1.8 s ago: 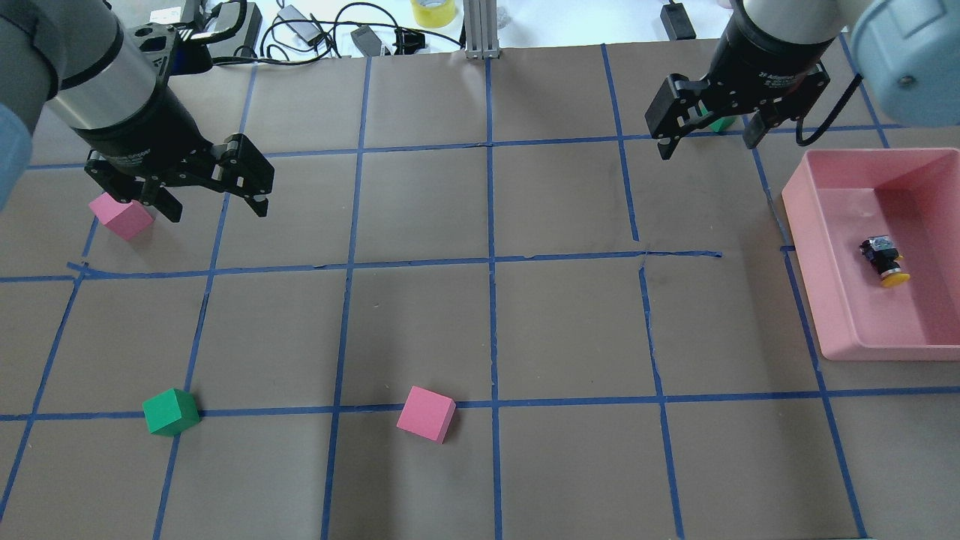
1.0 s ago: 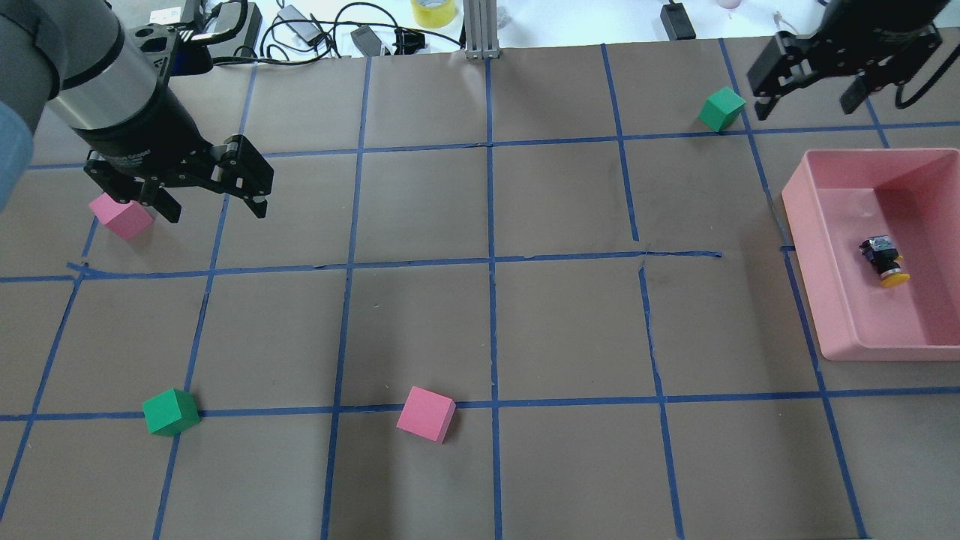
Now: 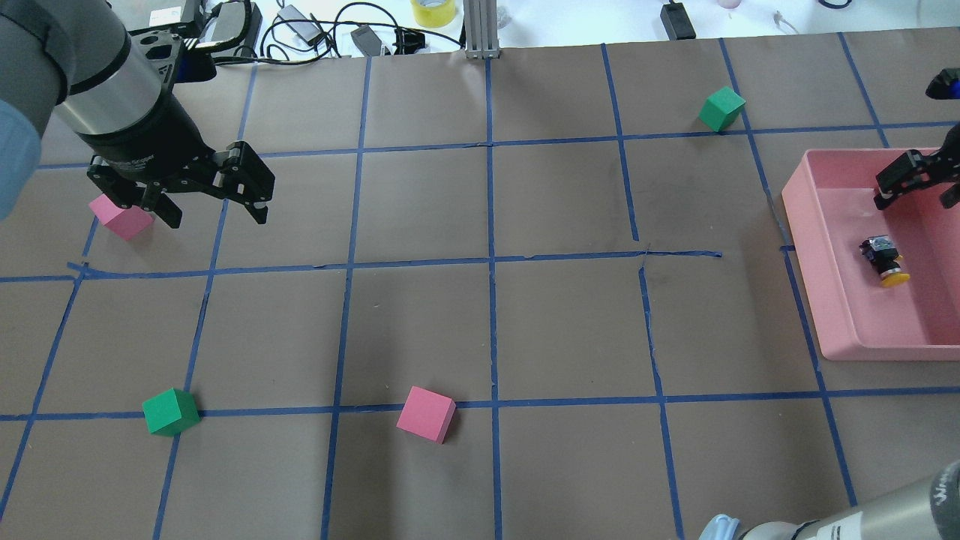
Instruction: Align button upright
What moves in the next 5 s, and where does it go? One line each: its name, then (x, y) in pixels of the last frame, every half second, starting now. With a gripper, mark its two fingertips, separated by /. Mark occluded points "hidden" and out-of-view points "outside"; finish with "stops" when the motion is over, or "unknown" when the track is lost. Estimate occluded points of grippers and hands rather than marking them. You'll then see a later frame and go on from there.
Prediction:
yellow-capped push button: (885, 261) (885, 261) (885, 261) (885, 261) (885, 261) (885, 261) (885, 261) (885, 261) (888, 261) (899, 255) (893, 208)
robot's left gripper: (182, 222)/(261, 218) (179, 224)/(259, 221) (180, 225)/(260, 221) (181, 225)/(260, 221) (181, 225)/(260, 221) (178, 226)/(257, 223) (177, 230)/(256, 228) (179, 233)/(257, 231) (178, 229)/(257, 226) (186, 225)/(265, 221) (203, 223)/(280, 216)
robot's right gripper: (883, 202)/(945, 202) (876, 237)/(935, 237) (875, 247)/(933, 246) (874, 249)/(931, 245) (870, 247)/(925, 242) (867, 246)/(922, 241) (864, 251)/(918, 246) (861, 255)/(911, 251) (869, 259)/(893, 257) (875, 257)/(899, 254) (892, 206)/(919, 202)

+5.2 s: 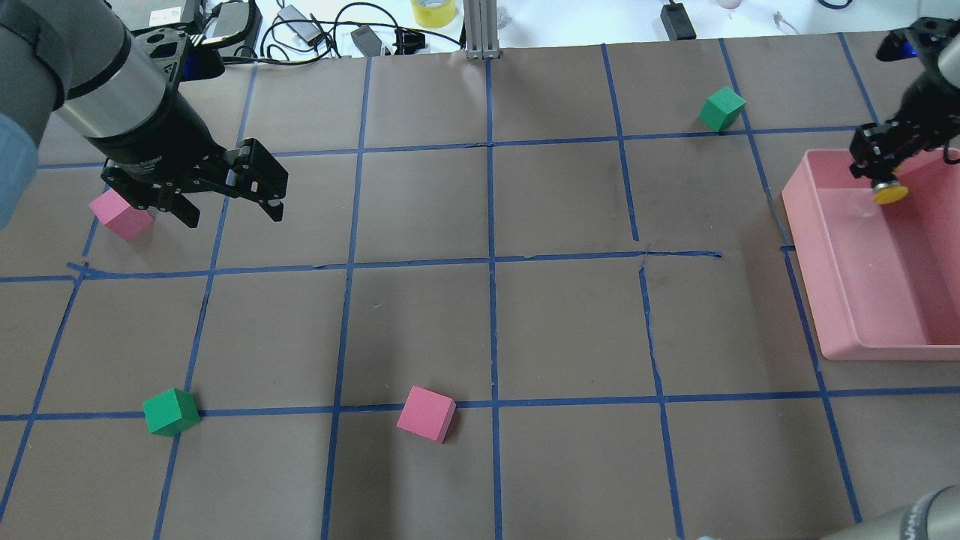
yellow-capped push button: (883, 175) (689, 175) (573, 197) (504, 231) (483, 248) (482, 253) stops
robot's left gripper: (201, 221)/(278, 215) (202, 211)/(278, 205) (204, 210)/(279, 204) (204, 211)/(280, 205) (205, 212)/(280, 206) (180, 209)/(259, 207) (175, 208)/(255, 206) (194, 224)/(272, 219) (245, 279)/(320, 274) (301, 284)/(372, 281) (364, 302)/(428, 302)
robot's right gripper: (856, 172)/(883, 167) (672, 159)/(699, 156) (512, 200)/(537, 200) (470, 231)/(493, 229) (471, 241)/(493, 239) (470, 248)/(494, 246) (456, 236)/(503, 232) (525, 188)/(584, 183) (669, 169)/(746, 161) (664, 153)/(748, 141) (633, 124)/(717, 114)

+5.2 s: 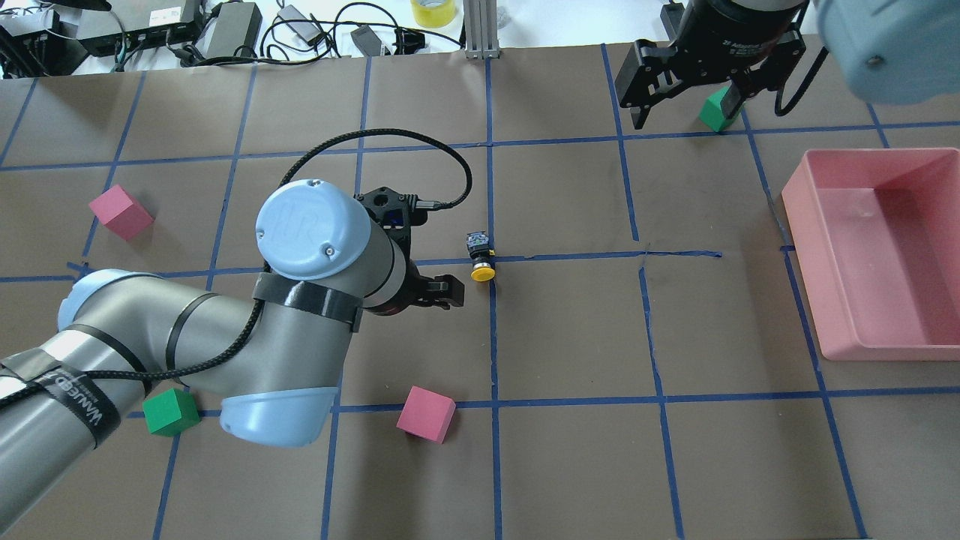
robot's left gripper: (382, 301)/(444, 302) (409, 302)/(467, 306) (424, 306)/(481, 310) (429, 302)/(485, 302) (438, 290)/(491, 284) (445, 278)/(497, 272) (454, 272)/(500, 267) (458, 270)/(500, 265) (474, 270)/(493, 268) (474, 273)/(492, 267) (470, 282)/(486, 269)
robot's right gripper: (639, 121)/(722, 113) (645, 128)/(727, 121) (645, 130)/(727, 124) (644, 134)/(726, 128) stops

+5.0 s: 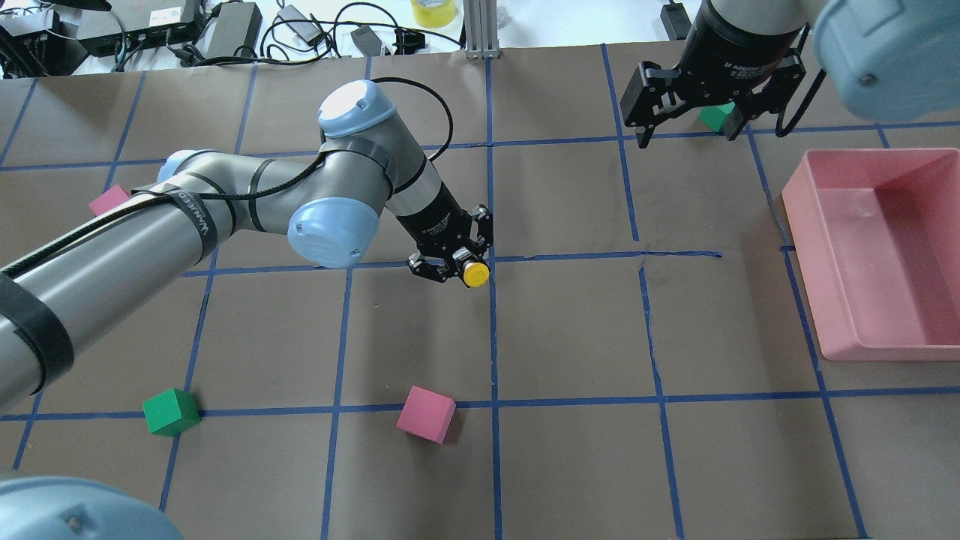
robot's left gripper: (468, 283)/(484, 271) (500, 283)/(509, 264) (483, 265)/(487, 245) (488, 266)/(490, 246) (490, 279)/(493, 259) (491, 282)/(494, 263) (491, 284)/(494, 265) (489, 290)/(492, 263) (479, 291)/(486, 240) (455, 251)/(463, 200) (400, 188)/(414, 130)

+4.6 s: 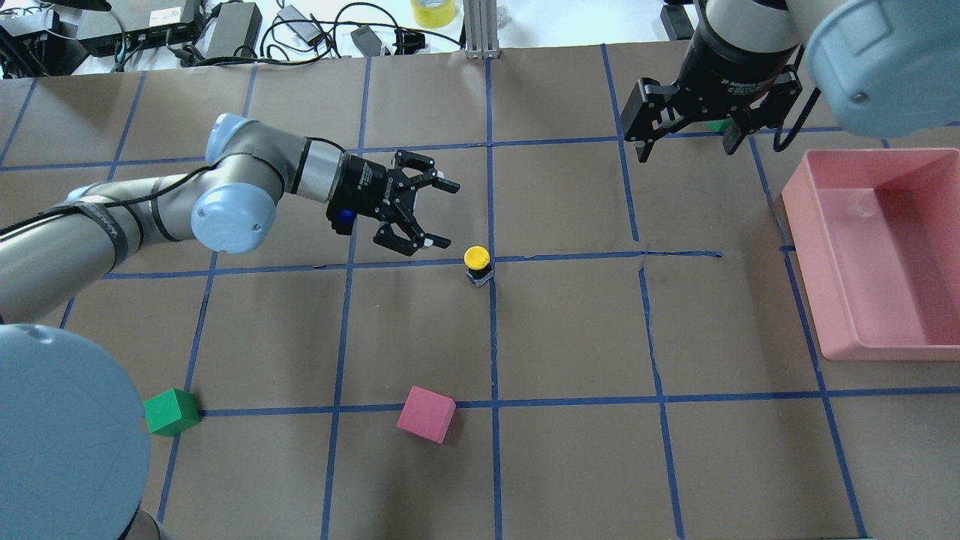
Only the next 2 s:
robot's left gripper: (450, 243)/(458, 192) (392, 183)/(408, 124) (276, 178)/(328, 142) (160, 180)/(237, 171) (158, 185)/(238, 177)

